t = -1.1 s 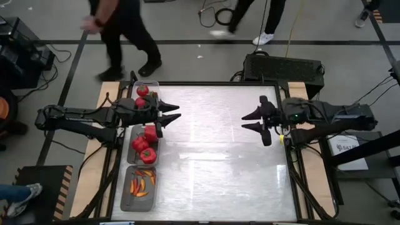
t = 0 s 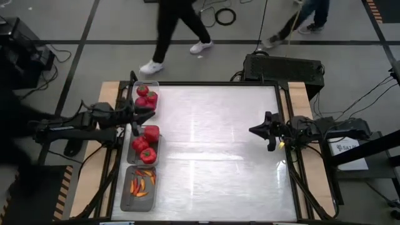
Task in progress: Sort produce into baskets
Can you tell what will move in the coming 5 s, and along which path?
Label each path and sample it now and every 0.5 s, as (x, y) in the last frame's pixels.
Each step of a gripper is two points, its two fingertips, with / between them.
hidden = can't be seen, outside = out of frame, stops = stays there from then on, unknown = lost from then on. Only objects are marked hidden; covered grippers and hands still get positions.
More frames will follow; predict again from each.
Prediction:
robot's left gripper: (155, 109)/(156, 113) (155, 118)/(155, 118) (158, 121)/(158, 121) (159, 124)/(159, 125) (160, 128)/(160, 129) stops
robot's right gripper: (248, 130)/(248, 130) (247, 134)/(247, 134) (246, 137)/(246, 137) (246, 140)/(246, 140) stops

